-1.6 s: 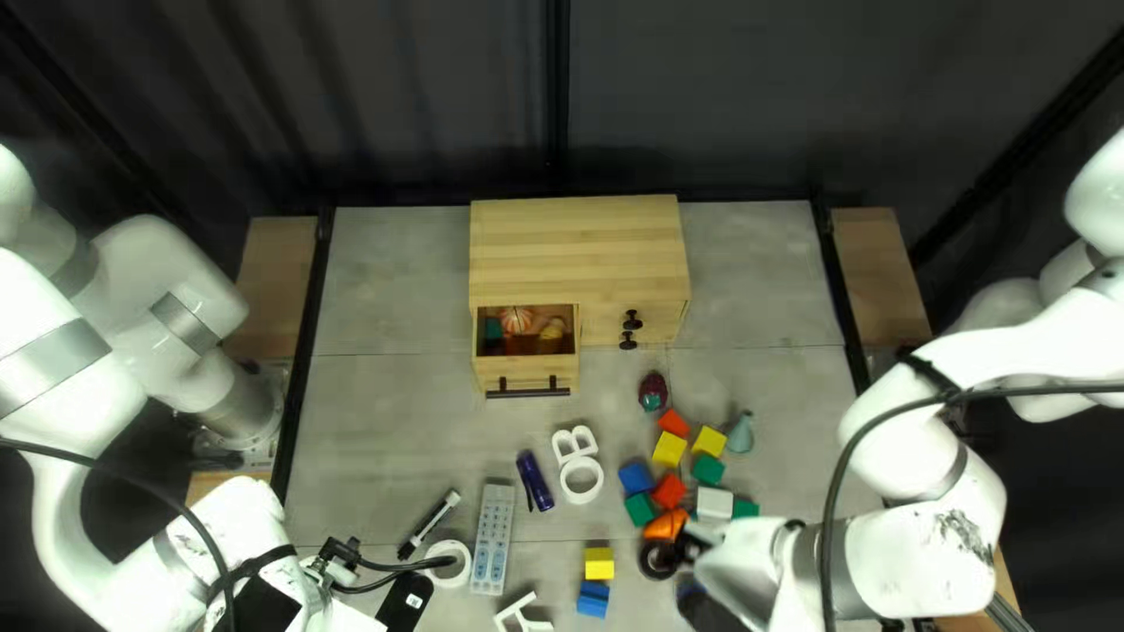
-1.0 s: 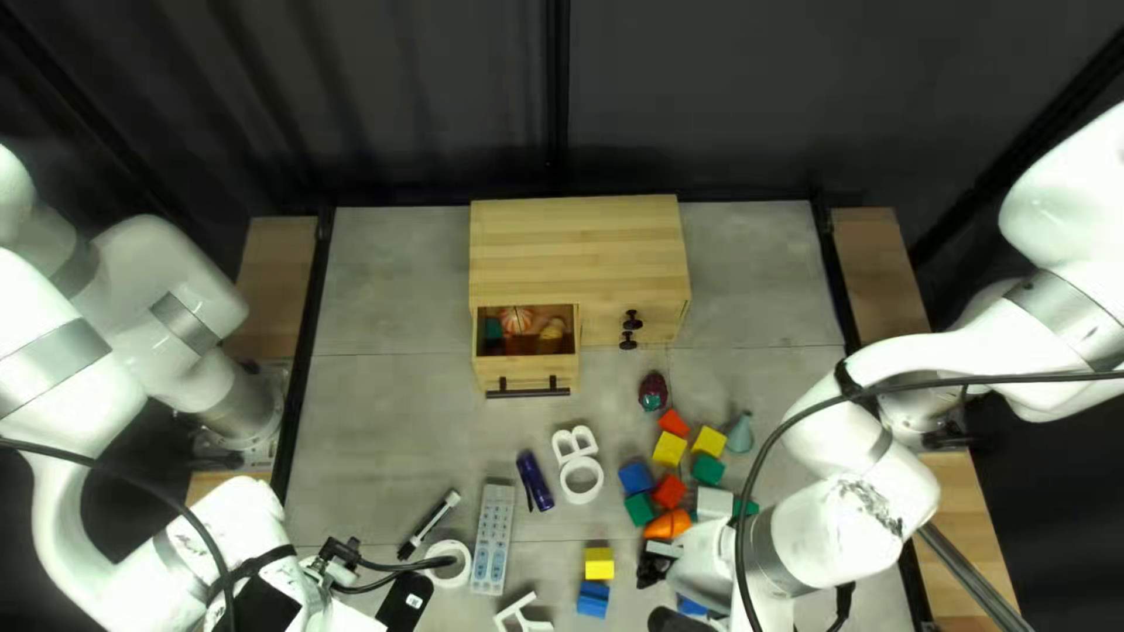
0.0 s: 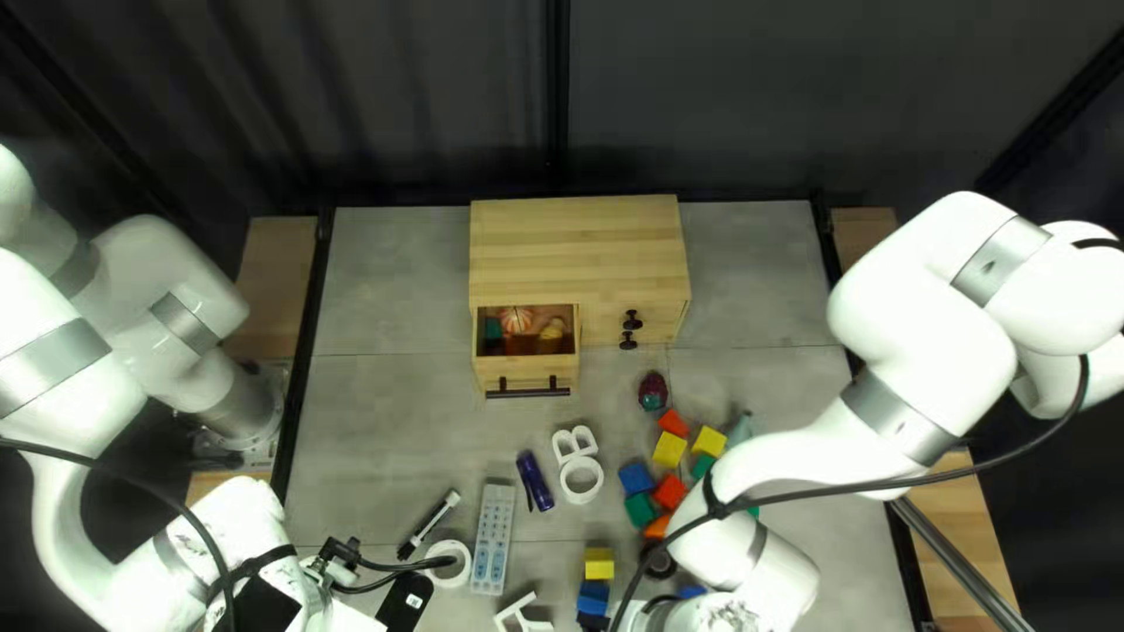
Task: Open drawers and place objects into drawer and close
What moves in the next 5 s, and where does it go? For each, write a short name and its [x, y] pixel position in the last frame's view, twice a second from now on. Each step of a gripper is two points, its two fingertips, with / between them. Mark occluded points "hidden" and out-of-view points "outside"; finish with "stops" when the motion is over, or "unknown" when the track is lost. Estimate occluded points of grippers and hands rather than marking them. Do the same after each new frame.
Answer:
blue cube: [594, 599] hidden hidden hidden [580, 525] [569, 483] [552, 414] [535, 344] [533, 331] stops
right gripper: [578, 623]/[645, 630] [578, 614]/[632, 621] [578, 604]/[619, 613] [576, 587]/[608, 597] [569, 538]/[599, 553] [556, 475]/[584, 494] [541, 403]/[564, 425] [526, 330]/[545, 356] [541, 365]/[576, 417] [627, 432]/[670, 490] [632, 474]/[677, 534]

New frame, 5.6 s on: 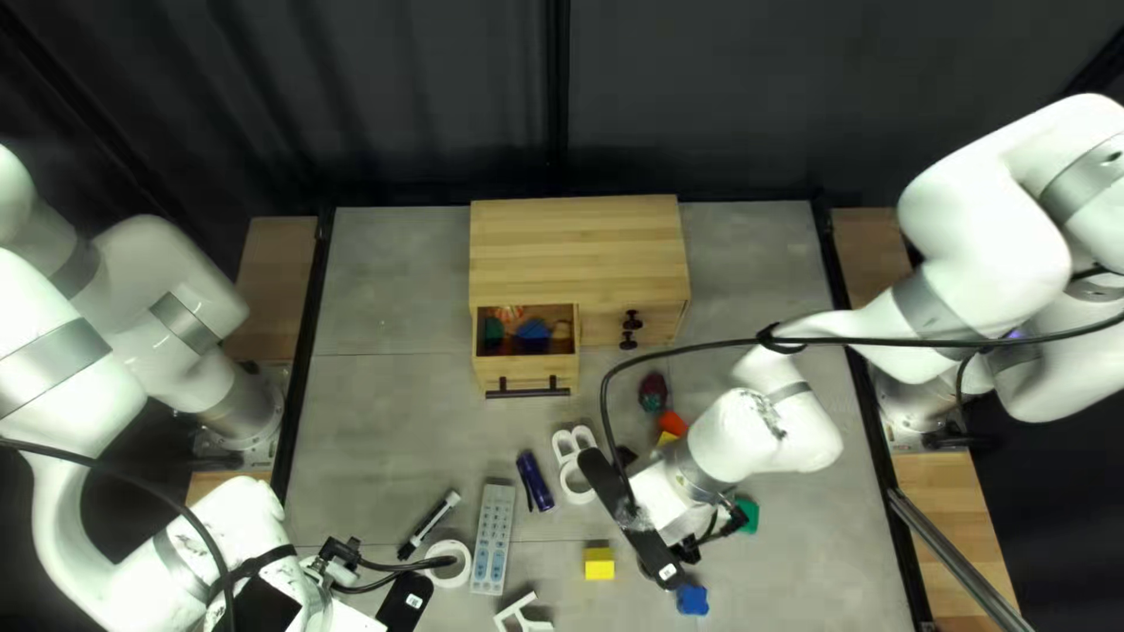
right gripper: [615, 463]/[653, 514] [618, 468]/[657, 519] [662, 540]/[704, 590] [679, 588]/[730, 624] [674, 595]/[738, 617] [663, 597]/[728, 612] [672, 597]/[713, 606] [676, 593]/[709, 602] [646, 511]/[672, 528] [591, 397]/[609, 421] [532, 326]/[551, 355]

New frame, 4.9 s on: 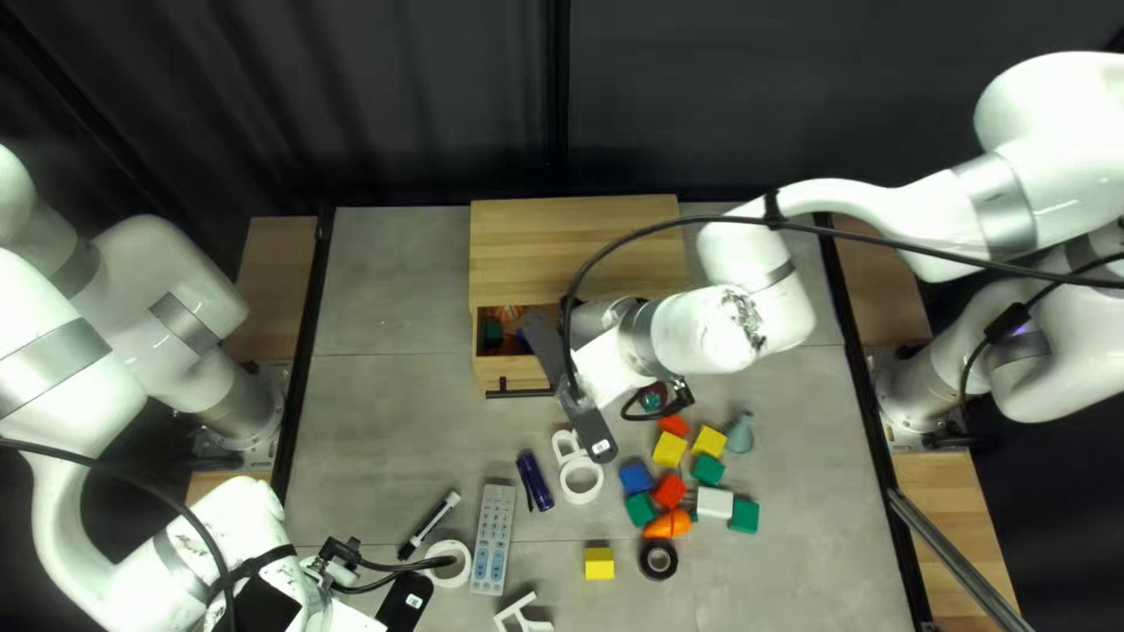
right gripper: [536, 330]/[551, 355] [522, 315]/[550, 358] [564, 384]/[592, 436] [607, 453]/[635, 514] [635, 507]/[661, 576] [616, 513]/[634, 582] [597, 519]/[607, 589] [594, 525]/[602, 592] [595, 531]/[601, 595] [596, 539]/[601, 588] [597, 548]/[601, 579]

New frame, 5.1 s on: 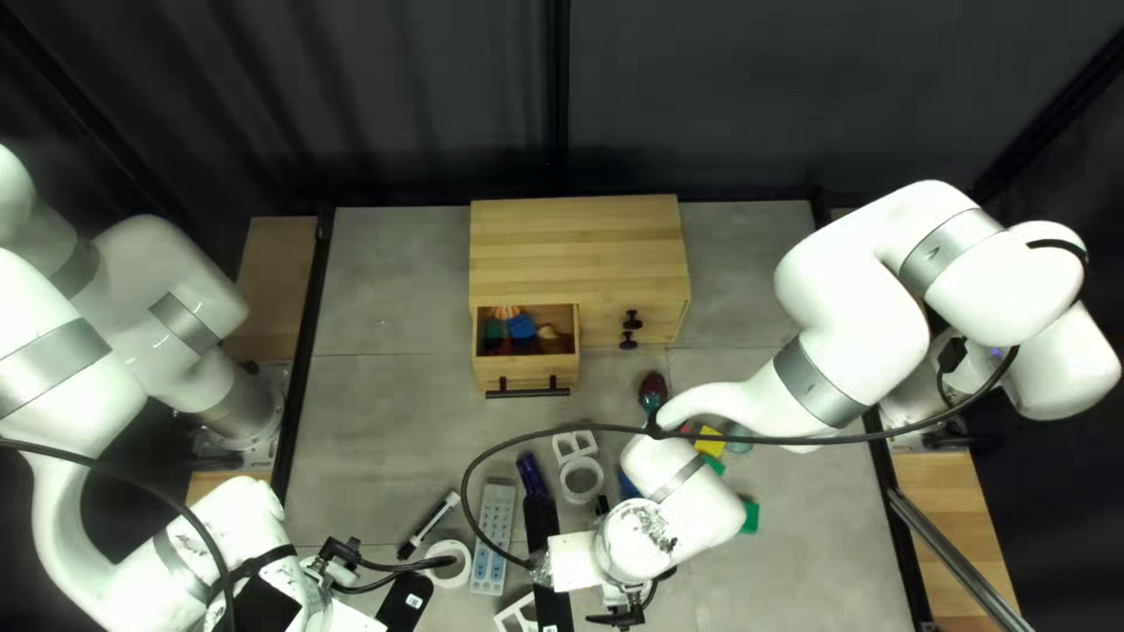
yellow cube: hidden hidden hidden [543, 341] [541, 331] [539, 325] hidden [550, 314] stops
right gripper: [597, 549]/[601, 578] [579, 476]/[582, 504] [560, 403]/[564, 431] [542, 329]/[545, 358] [539, 317]/[542, 345] [537, 304]/[542, 344] [549, 313]/[557, 379] [608, 403]/[620, 475] [656, 496]/[682, 562] [644, 534]/[691, 581] [633, 561]/[698, 592]

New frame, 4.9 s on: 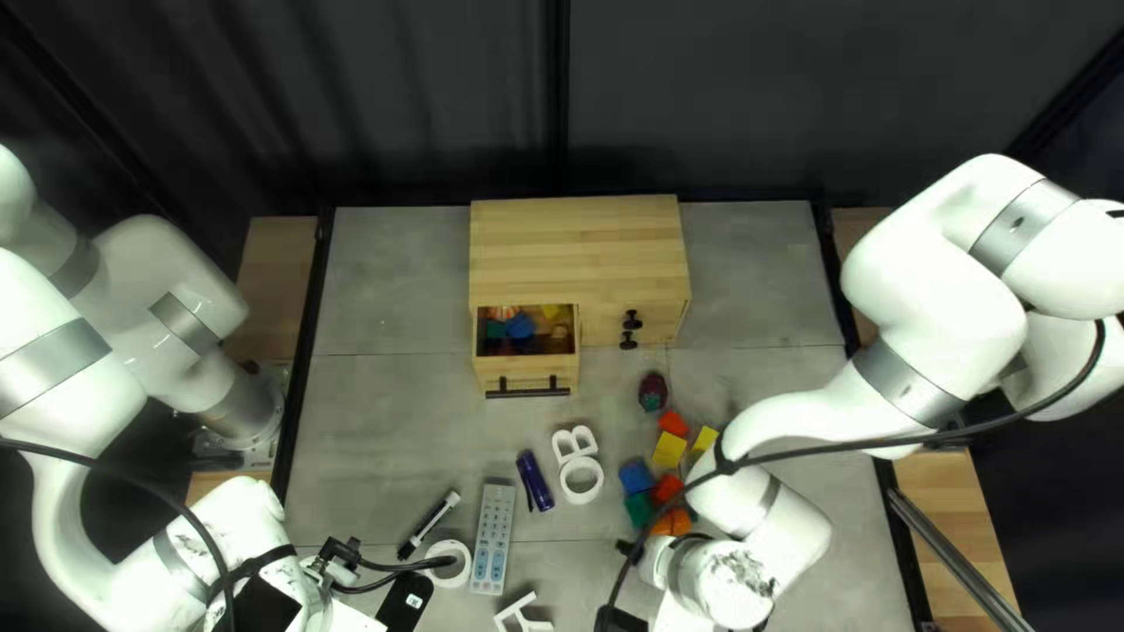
right gripper: [634, 565]/[699, 597] [634, 550]/[688, 576] [641, 551]/[676, 569] [609, 526]/[644, 549] [555, 404]/[573, 442] [519, 331]/[530, 370] [510, 307]/[524, 367] [524, 316]/[537, 380] [677, 413]/[688, 486] [773, 470]/[780, 545] [762, 466]/[765, 536]

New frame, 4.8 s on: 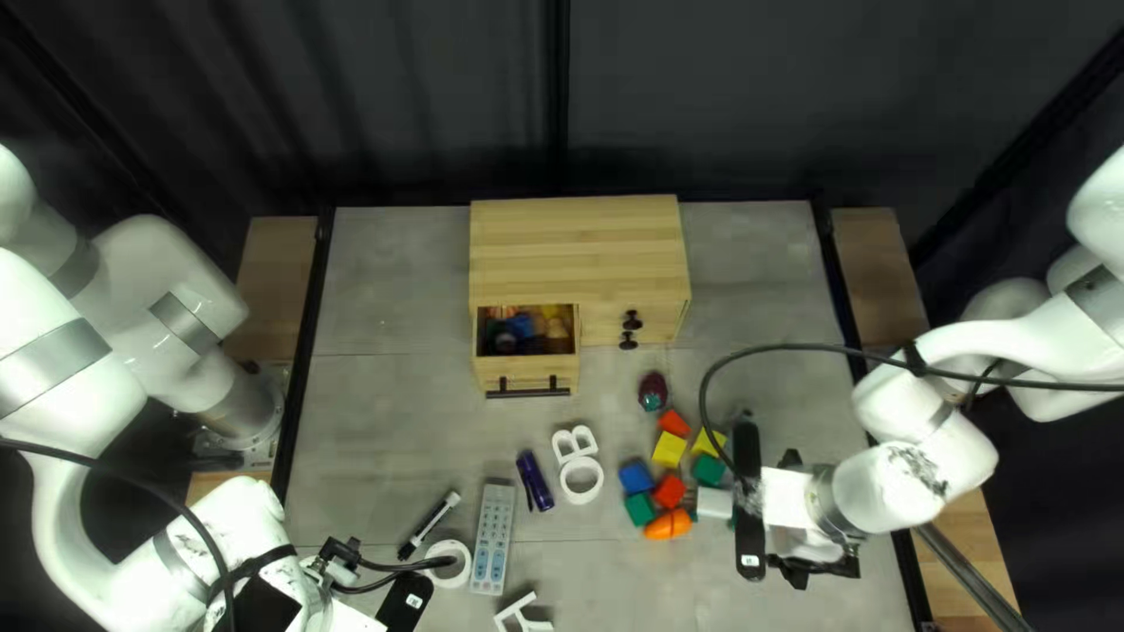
green cube: [745, 514] [745, 514] hidden hidden hidden hidden hidden [534, 317] stops
right gripper: [767, 467]/[773, 539] [751, 465]/[747, 531] [745, 478]/[741, 539] [744, 493]/[741, 535] [741, 491]/[739, 521] [687, 441]/[686, 471] [602, 368]/[604, 399] [546, 316]/[552, 350] [609, 349]/[628, 396] [671, 383]/[703, 442] [689, 412]/[742, 460]

